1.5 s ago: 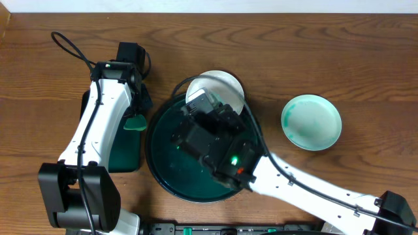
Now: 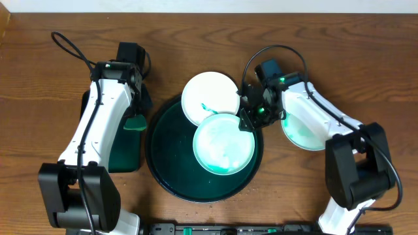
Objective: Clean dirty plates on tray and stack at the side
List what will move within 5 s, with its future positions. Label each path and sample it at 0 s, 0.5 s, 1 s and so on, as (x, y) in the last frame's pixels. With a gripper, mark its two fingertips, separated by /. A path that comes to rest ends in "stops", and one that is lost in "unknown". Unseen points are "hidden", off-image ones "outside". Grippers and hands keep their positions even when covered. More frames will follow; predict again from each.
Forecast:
mint green plate: (223, 144) (221, 144) (219, 143) (211, 134) (202, 117) (197, 118) (192, 123) (250, 98) (307, 111) (312, 120) (310, 121)
robot's right gripper: (241, 128)/(249, 126) (240, 131)/(246, 129) (244, 133)/(244, 133) (237, 121)/(237, 121) (230, 113)/(230, 113) (233, 108)/(233, 108) (223, 114)/(223, 114) (277, 92)/(277, 92) (347, 125)/(347, 125) (332, 130)/(341, 136) (270, 75)/(289, 76)

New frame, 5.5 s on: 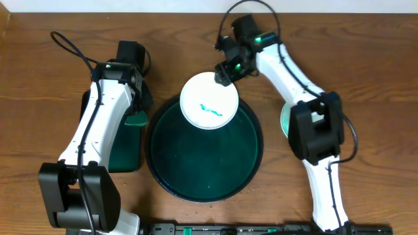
white plate: (209, 101) (201, 99) (197, 112) (194, 125) (192, 133) (192, 133) (191, 133) (190, 133) (190, 132) (188, 129) (190, 126)
green sponge: (136, 116) (136, 116) (144, 118) (152, 121) (171, 128) (186, 133) (192, 136) (190, 138) (191, 141) (177, 135) (192, 133)
robot's left gripper: (132, 106)/(133, 105) (132, 106)/(133, 105) (132, 106)/(133, 105) (136, 106)/(138, 106) (176, 123)/(178, 123) (185, 131)/(187, 130) (192, 130)/(193, 130) (194, 132)/(196, 132) (188, 138)/(190, 138) (173, 122)/(175, 122) (198, 119)/(199, 119)
robot's right gripper: (217, 80)/(231, 73) (221, 83)/(221, 83) (230, 97)/(230, 97) (220, 129)/(220, 129) stops

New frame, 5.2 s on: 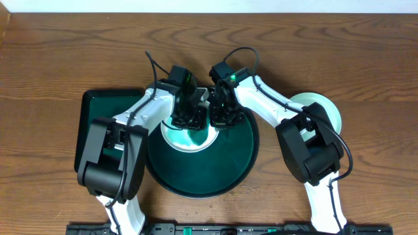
white plate: (190, 125) (189, 125) (203, 127) (211, 109) (217, 98) (219, 101) (219, 109) (252, 111) (293, 112) (310, 115) (311, 121)
green sponge: (198, 132) (172, 132) (149, 122) stops
robot's left gripper: (206, 127)/(207, 127) (169, 125)/(170, 125) (148, 112)/(149, 111) stops
robot's right gripper: (218, 129)/(218, 129) (218, 129)/(218, 129) (232, 118)/(232, 118) (245, 97)/(245, 97) (236, 91)/(236, 91) (238, 89)/(238, 89) (245, 98)/(245, 98) (293, 95)/(293, 95) (331, 121)/(331, 121) (335, 134)/(335, 134) (340, 123)/(353, 132)

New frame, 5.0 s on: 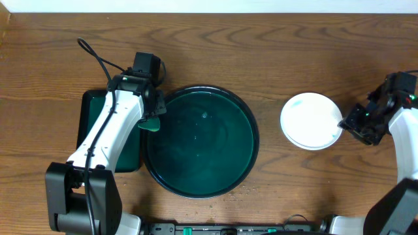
green sponge: (150, 121) (127, 125) (120, 134) (120, 133) stops
robot's left gripper: (148, 110)/(150, 110) (117, 114)/(118, 114) (116, 126)/(121, 125) (109, 129)/(128, 125) (120, 116)/(139, 112) (128, 111)/(148, 108) (128, 110)/(148, 107) (128, 109)/(148, 107) (128, 112)/(148, 109) (115, 99)/(141, 97) (115, 99)/(141, 98)
robot's right gripper: (340, 124)/(352, 133) (296, 105)/(318, 110) (277, 104)/(304, 105) (267, 107)/(292, 106) (253, 125)/(262, 125) (251, 129)/(256, 129) (254, 130)/(254, 130) (262, 131)/(263, 131) (259, 122)/(273, 122) (276, 84)/(311, 77) (309, 130)/(353, 119)

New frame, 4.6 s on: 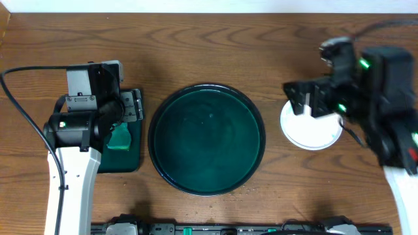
robot's left gripper: (115, 99)/(141, 97) (115, 99)/(141, 98) (115, 99)/(141, 98) (115, 99)/(141, 98) (115, 99)/(141, 98) (115, 99)/(141, 98) (115, 99)/(141, 98) (115, 99)/(141, 98) (115, 99)/(141, 98) (116, 103)/(143, 101) (122, 132)/(148, 130)
robot's right gripper: (286, 86)/(323, 78) (315, 137)/(360, 125) (317, 113)/(362, 106) (310, 122)/(348, 120) (301, 136)/(336, 134) stops

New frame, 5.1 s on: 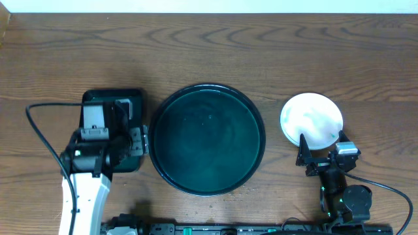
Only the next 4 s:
robot's left gripper: (121, 136)/(147, 135) (112, 137)/(139, 135) (114, 124)/(141, 123) (116, 128)/(143, 129) (115, 134)/(146, 135) stops

